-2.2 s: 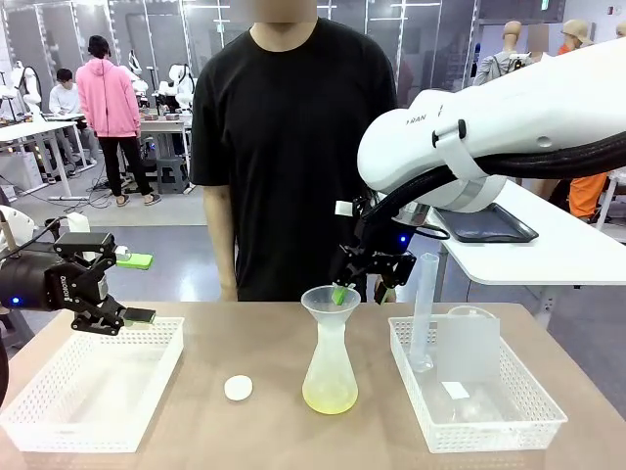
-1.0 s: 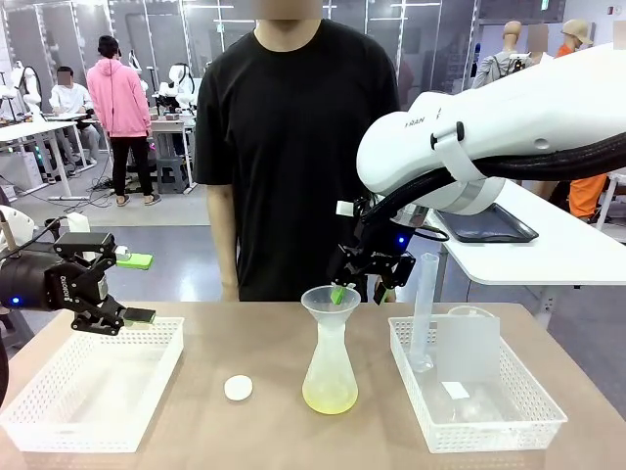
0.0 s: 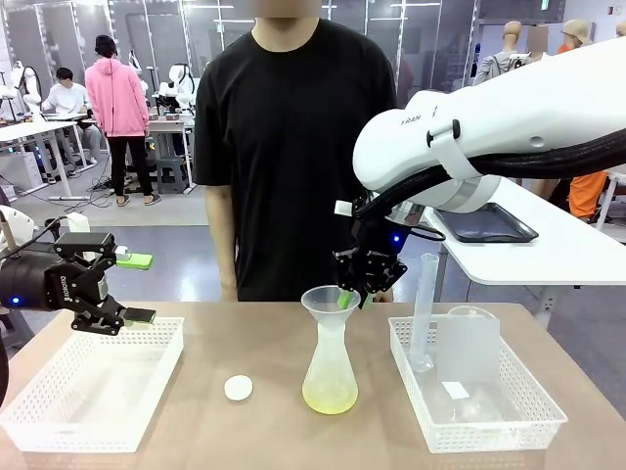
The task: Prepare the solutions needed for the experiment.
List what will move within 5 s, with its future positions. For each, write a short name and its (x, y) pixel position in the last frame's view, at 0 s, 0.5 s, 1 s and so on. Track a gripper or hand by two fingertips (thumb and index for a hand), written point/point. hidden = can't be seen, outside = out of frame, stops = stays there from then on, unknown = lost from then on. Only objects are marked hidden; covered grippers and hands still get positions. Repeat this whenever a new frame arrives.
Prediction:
clear plastic funnel: (331, 312) (329, 311) (328, 311) (328, 305) (331, 294) (343, 284) (361, 275) (379, 266) (460, 269) (464, 289) (469, 309)
conical flask with yellow liquid: (331, 370) (331, 370) (331, 370) (331, 370) (331, 370) (331, 370) (331, 370) (331, 370) (331, 370) (320, 355) (310, 341)
hand on the left: (238, 314)/(231, 327) (238, 314)/(231, 327) (238, 314)/(231, 327) (238, 314)/(231, 327) (237, 314)/(230, 326) (237, 312)/(231, 325) (238, 311)/(232, 324) (240, 309)/(233, 323) (273, 276)/(268, 292) (283, 276)/(282, 294) (294, 275)/(296, 297)
hand on the right: (375, 303)/(381, 314) (374, 303)/(380, 314) (373, 303)/(379, 314) (372, 302)/(378, 314) (371, 302)/(377, 314) (371, 302)/(377, 313) (372, 302)/(378, 313) (373, 302)/(379, 313) (374, 301)/(380, 311) (373, 290)/(377, 299) (373, 280)/(374, 288)
robot's right gripper: (354, 306)/(346, 306) (348, 306)/(346, 306) (347, 306)/(345, 305) (346, 299)/(344, 299) (350, 290)/(348, 290) (352, 271)/(350, 271) (360, 260)/(358, 259) (404, 259)/(402, 258) (475, 261)/(473, 260) (486, 266)/(484, 265) (484, 281)/(482, 280)

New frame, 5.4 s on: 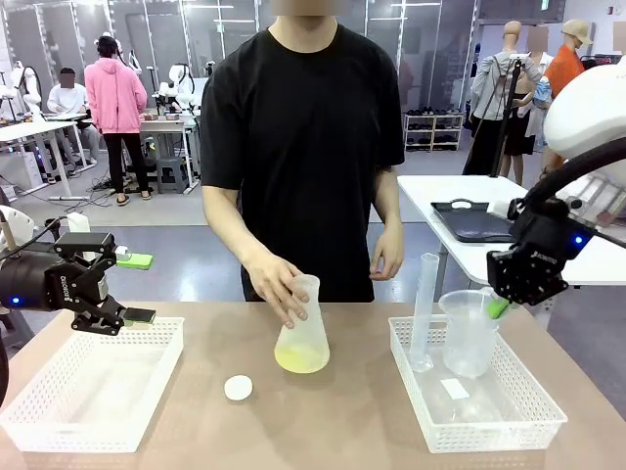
clear plastic funnel: (472, 325) (468, 357) (466, 383) (472, 385) (479, 387) (484, 389) stops
conical flask with yellow liquid: (302, 329) (303, 303) (303, 282) (298, 280) (292, 277) (289, 275) (298, 276) (308, 293) (302, 363) (301, 367) (300, 371)
white screw cap: (238, 388) (238, 388) (241, 377) (255, 326) (269, 275) (283, 234) (292, 236) (300, 251) (301, 318) (300, 323) (299, 327)
hand on the left: (302, 275)/(307, 299) (277, 308)/(269, 333) (260, 327)/(240, 352) (273, 292)/(251, 312) (286, 258)/(262, 272) (296, 229)/(272, 239) (291, 224)/(280, 232) (302, 243)/(296, 259) (309, 308)/(295, 328) (270, 300)/(260, 315) (232, 291)/(225, 301)
hand on the right: (373, 271)/(372, 278) (340, 266)/(340, 278) (312, 262)/(312, 278) (303, 259)/(304, 275) (293, 256)/(295, 272) (288, 254)/(291, 270) (298, 255)/(301, 271) (311, 255)/(324, 262) (378, 275)/(379, 281) (370, 283)/(371, 289) (362, 291)/(363, 298)
robot's right gripper: (493, 316)/(491, 315) (486, 341)/(483, 340) (490, 348)/(464, 338) (492, 349)/(461, 337) (492, 349)/(462, 337) (488, 344)/(458, 330) (477, 318)/(457, 286) (474, 289)/(472, 248) (465, 283)/(470, 242) (467, 294)/(474, 234) (462, 293)/(466, 238)

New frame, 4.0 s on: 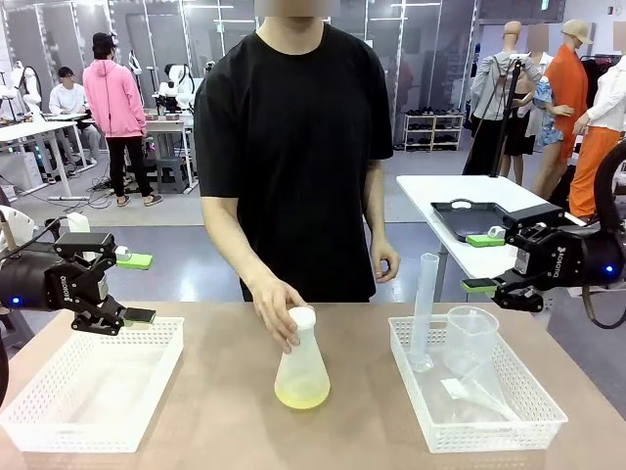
clear plastic funnel: (484, 389) (484, 389) (484, 389) (484, 389) (484, 389) (484, 389) (484, 389) (484, 389) (482, 356) (467, 279) (454, 226)
white plastic basket: (472, 386) (472, 386) (472, 386) (472, 386) (472, 386) (472, 386) (472, 386) (472, 386) (472, 352) (457, 276) (445, 223)
clear graduated cylinder: (424, 313) (424, 313) (424, 313) (424, 313) (424, 313) (424, 313) (424, 313) (424, 313) (428, 284) (422, 226) (419, 189)
clear plastic beaker: (471, 341) (471, 341) (471, 341) (471, 341) (471, 341) (471, 341) (471, 341) (471, 341) (471, 314) (458, 249) (447, 208)
hand on the left: (309, 308)/(295, 328) (270, 300)/(260, 315) (232, 291)/(225, 301) (228, 299)/(220, 308) (241, 302)/(233, 312) (295, 279)/(290, 291) (387, 298)/(386, 313) (480, 396)/(488, 416) (487, 372)/(497, 387) (462, 283)/(456, 300) (452, 229)/(444, 244)
hand on the right: (378, 275)/(379, 281) (370, 283)/(371, 289) (362, 291)/(363, 298) (366, 289)/(366, 298) (371, 282)/(369, 290) (391, 269)/(388, 275) (408, 271)/(405, 278) (411, 306)/(430, 314) (421, 285)/(442, 300) (420, 230)/(435, 247) (417, 190)/(429, 205)
robot's left gripper: (153, 265)/(156, 315) (153, 265)/(156, 315) (153, 265)/(156, 315) (153, 265)/(156, 315) (153, 265)/(156, 313) (154, 287)/(161, 296) (187, 301)/(184, 284) (187, 301)/(184, 284) (192, 307)/(192, 285) (220, 337)/(228, 298) (220, 338)/(228, 300)

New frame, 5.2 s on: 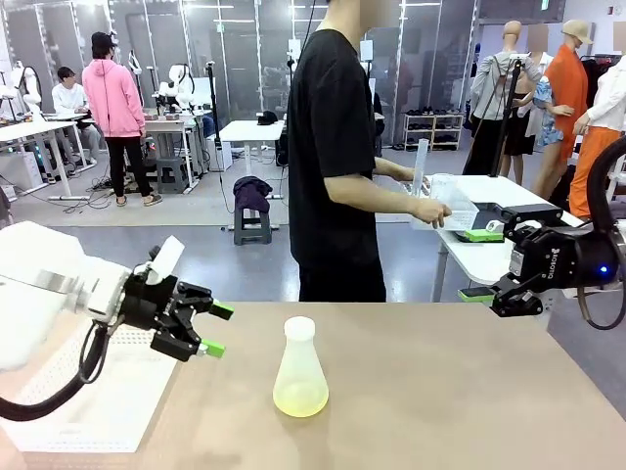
clear plastic funnel: (449, 209) (476, 209) (485, 213) stops
conical flask with yellow liquid: (300, 372) (300, 372) (300, 372) (300, 372) (300, 372) (300, 372) (300, 372) (291, 367) (259, 329) (226, 292) (161, 281)
white screw cap: (299, 328) (299, 328) (299, 328) (299, 328) (299, 328) (299, 328) (299, 328) (291, 322) (257, 281) (222, 241) (152, 227)
white plastic basket: (441, 205) (468, 205) (477, 210) stops
clear graduated cylinder: (419, 177) (444, 181) (455, 186) stops
clear plastic beaker: (443, 194) (469, 196) (479, 201) stops
hand on the left: (450, 211)/(442, 225) (483, 210)/(475, 223) (495, 214)/(488, 227) stops
hand on the right: (417, 176)/(426, 190) (446, 178)/(451, 190) (451, 186)/(457, 198) (451, 189)/(458, 200) (448, 189)/(456, 200) (445, 189)/(454, 200) stops
robot's left gripper: (226, 352)/(235, 314) (250, 368)/(256, 333) (278, 366)/(282, 334) (300, 370)/(303, 339) (316, 366)/(317, 336) (324, 369)/(326, 341) (328, 361)/(330, 346) (332, 354)/(332, 349) (329, 352)/(331, 343) (284, 288)/(289, 279) (190, 224)/(195, 215)

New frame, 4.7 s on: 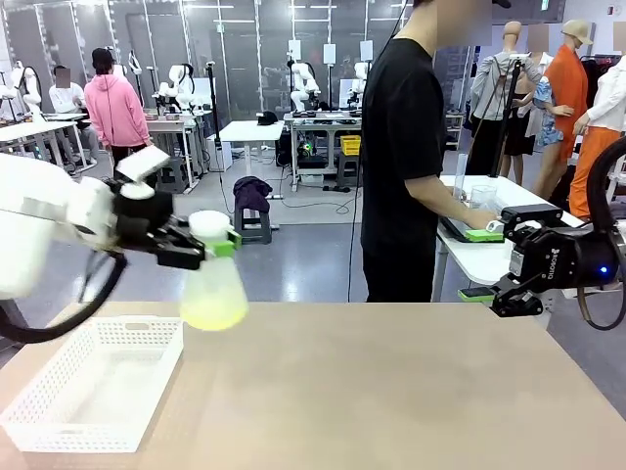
conical flask with yellow liquid: (213, 277) (127, 283) (40, 290) (36, 314) (55, 345) (75, 360) (87, 354) (93, 356) (96, 362) stops
white screw cap: (208, 224) (115, 229) (21, 234) (13, 261) (33, 297) (60, 317) (75, 312) (82, 316) (87, 322) stops
robot's left gripper: (251, 255)/(256, 246) (130, 216)/(136, 207) (42, 248)/(47, 239) (53, 275)/(58, 266) (73, 318)/(79, 308) (94, 337)/(99, 326) (109, 334)/(114, 324) (112, 334)/(117, 324) (116, 342)/(121, 333) (109, 354)/(122, 332) (98, 363)/(117, 332)

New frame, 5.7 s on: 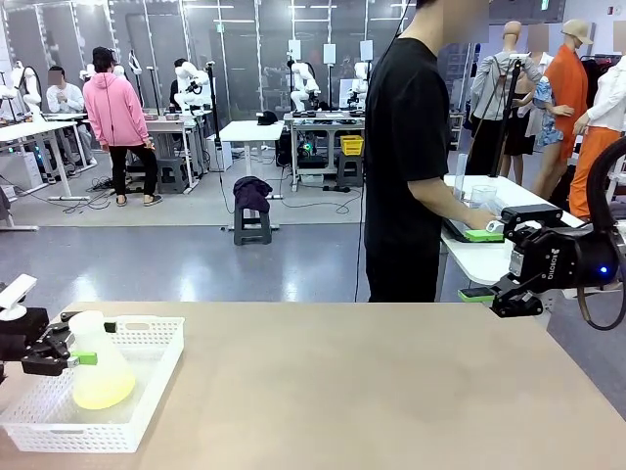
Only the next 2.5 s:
robot's left gripper: (96, 362)/(115, 330) (94, 363)/(113, 331) (48, 357)/(69, 324) (8, 308)/(40, 297) (10, 260)/(40, 293) (17, 251)/(40, 291)

